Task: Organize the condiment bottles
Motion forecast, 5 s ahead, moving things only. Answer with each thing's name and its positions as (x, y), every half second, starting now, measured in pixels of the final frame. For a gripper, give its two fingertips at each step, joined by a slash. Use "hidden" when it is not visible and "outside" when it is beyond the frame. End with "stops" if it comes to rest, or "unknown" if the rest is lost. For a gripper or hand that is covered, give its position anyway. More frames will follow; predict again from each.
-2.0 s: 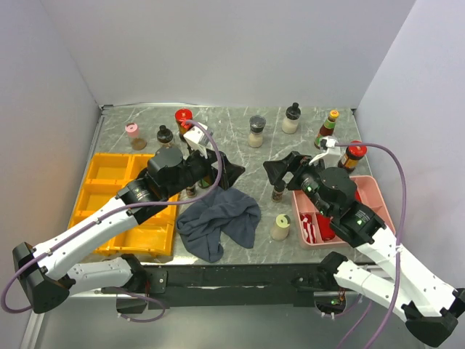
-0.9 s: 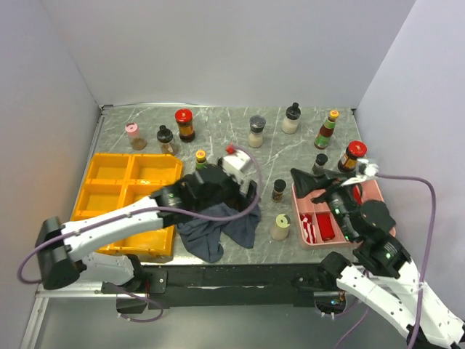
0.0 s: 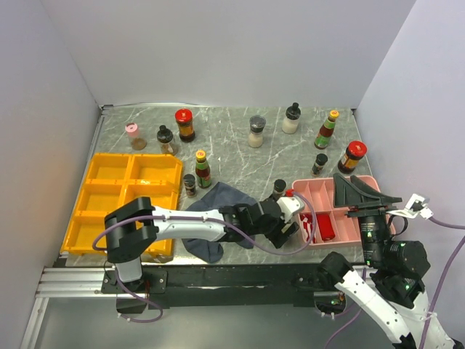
robot's left gripper: (277, 217)/(290, 236) (281, 216)/(292, 232) (279, 217)/(287, 227) (250, 191)/(262, 197) (198, 138)/(213, 137) (113, 135)/(124, 125) (89, 158)/(95, 147) (99, 163)/(105, 153) (108, 169)/(115, 159) (103, 164)/(116, 145) (113, 152)/(130, 134)
robot's right gripper: (335, 171)/(351, 174) (331, 172)/(348, 175) (330, 172)/(347, 175) (326, 172)/(344, 175) (324, 171)/(342, 174) (320, 171)/(339, 174) (315, 173)/(333, 174) (315, 174)/(333, 174) (316, 175)/(333, 174) (316, 175)/(333, 174) (293, 171)/(314, 172)

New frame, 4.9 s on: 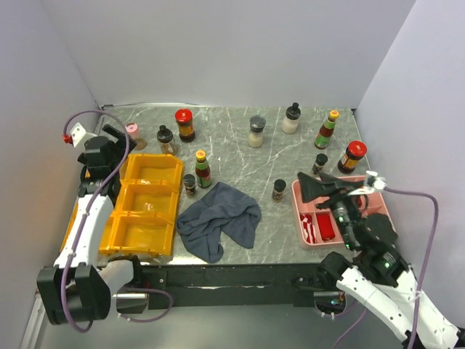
pink-capped shaker: (135, 136) (135, 136) (135, 136) (135, 136) (135, 136) (134, 137) hidden hidden (106, 166) stops
robot's left gripper: (111, 155)/(128, 136) (121, 140)/(141, 126) (113, 126)/(134, 113) (118, 127)/(137, 118) (125, 134)/(141, 127) (126, 134)/(136, 130) (105, 122)/(115, 115) (85, 149)/(93, 139) (94, 160)/(101, 150) (98, 169)/(106, 158) (91, 165)/(106, 144)
robot's right gripper: (298, 171)/(319, 172) (268, 173)/(291, 174) (268, 176)/(290, 174) (266, 178)/(286, 175) stops

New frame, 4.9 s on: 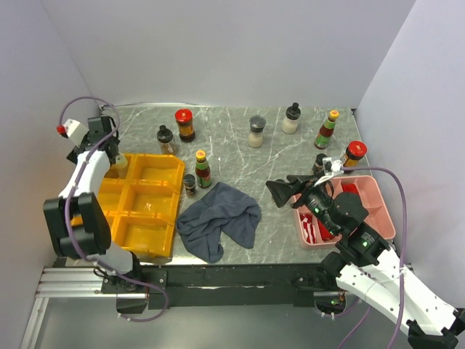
green-labelled sauce bottle: (203, 169) (203, 169) (203, 169) (203, 169) (203, 169) (203, 169) (203, 169) (196, 159) hidden hidden hidden
robot's left gripper: (91, 167)/(106, 147) (134, 144)/(157, 130) (182, 164)/(207, 165) (180, 169)/(205, 170) (186, 158)/(206, 159) (192, 154)/(207, 155) (197, 150)/(206, 151) (196, 137)/(205, 138) (144, 130)/(153, 127) (131, 142)/(140, 139) (128, 147)/(141, 142)
robot's right gripper: (266, 181)/(286, 176) (262, 182)/(283, 179) (273, 174)/(296, 179) (263, 187)/(285, 187) (265, 185)/(286, 184) stops

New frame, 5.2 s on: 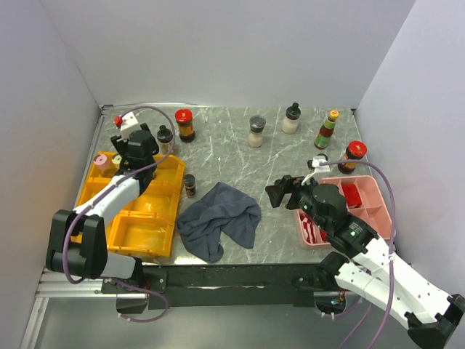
black-capped brown spice bottle: (167, 140) (167, 140) (167, 140) (167, 140) (167, 140) (165, 137) (153, 124) hidden hidden (101, 174) (103, 189)
robot's left gripper: (125, 145)/(143, 137) (121, 121)/(147, 110) (141, 119)/(165, 115) (153, 128)/(174, 127) (157, 137)/(176, 137) (157, 137)/(173, 136) (144, 121)/(161, 117) (117, 122)/(132, 111) (87, 158)/(97, 142) (87, 183)/(96, 167) (93, 194)/(100, 178)

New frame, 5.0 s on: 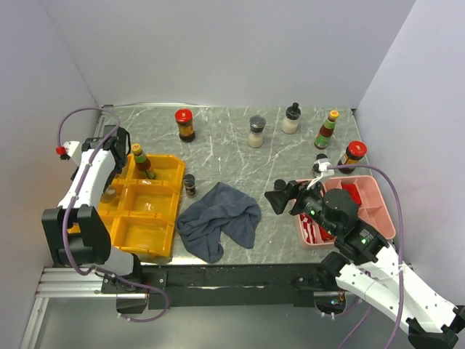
robot's left gripper: (92, 194)/(100, 178) (93, 194)/(99, 179) (86, 193)/(91, 177) (88, 196)/(93, 182) (86, 196)/(94, 176) (82, 172)/(96, 148) (143, 133)/(165, 123) (211, 161)/(229, 166) (229, 175)/(247, 187) (231, 182)/(250, 196) (225, 179)/(246, 192)
robot's right gripper: (265, 193)/(285, 188) (265, 192)/(285, 187) (271, 190)/(291, 185) (273, 190)/(293, 186) (272, 190)/(291, 186) (263, 191)/(283, 188) (259, 184)/(281, 184) (272, 156)/(298, 161) (293, 114)/(318, 122) (291, 100)/(311, 105) (287, 104)/(306, 109)

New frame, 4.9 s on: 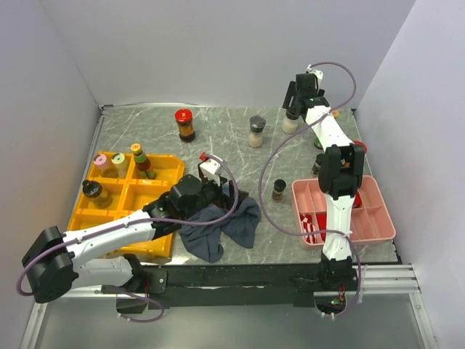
black-capped white spice bottle: (291, 119) (291, 119) (291, 119) (291, 119) (291, 119) (292, 116) (255, 144) (235, 168) (230, 175) stops
robot's left gripper: (227, 180)/(247, 193) (214, 174)/(237, 185) (200, 171)/(224, 178) (197, 169)/(221, 176) (194, 170)/(218, 176) (189, 170)/(213, 174) (179, 171)/(204, 172) (174, 175)/(197, 172) (180, 178)/(205, 176) (193, 167)/(220, 167) (212, 163)/(236, 166)
robot's right gripper: (289, 105)/(308, 110) (284, 106)/(303, 111) (285, 108)/(302, 113) (284, 107)/(301, 112) (285, 110)/(300, 113) (288, 109)/(303, 112) (250, 130)/(268, 129) (227, 164)/(243, 161) (220, 165)/(243, 161) (253, 170)/(278, 168) (275, 174)/(299, 175)

